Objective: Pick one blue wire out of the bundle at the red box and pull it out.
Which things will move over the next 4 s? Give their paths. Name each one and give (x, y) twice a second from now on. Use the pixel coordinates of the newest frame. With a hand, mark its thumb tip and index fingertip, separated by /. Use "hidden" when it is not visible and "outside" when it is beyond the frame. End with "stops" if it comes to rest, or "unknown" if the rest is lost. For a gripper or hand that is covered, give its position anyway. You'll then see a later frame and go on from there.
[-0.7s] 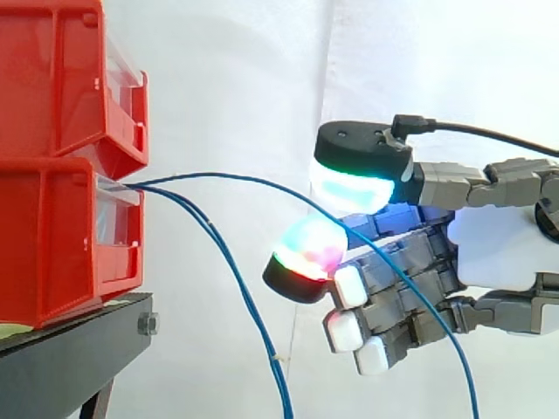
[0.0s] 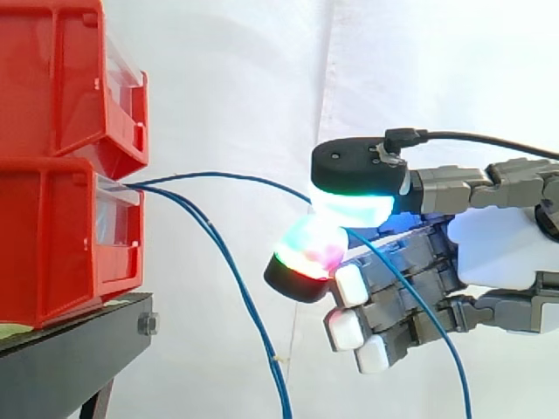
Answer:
blue wire: (344, 229) (355, 223) (365, 218) (372, 216) (373, 219) stops
five-fingered robot hand: (330, 209)/(320, 230) (339, 205)/(330, 226) (347, 200)/(340, 221) (352, 198)/(346, 219) (353, 201)/(347, 221) stops

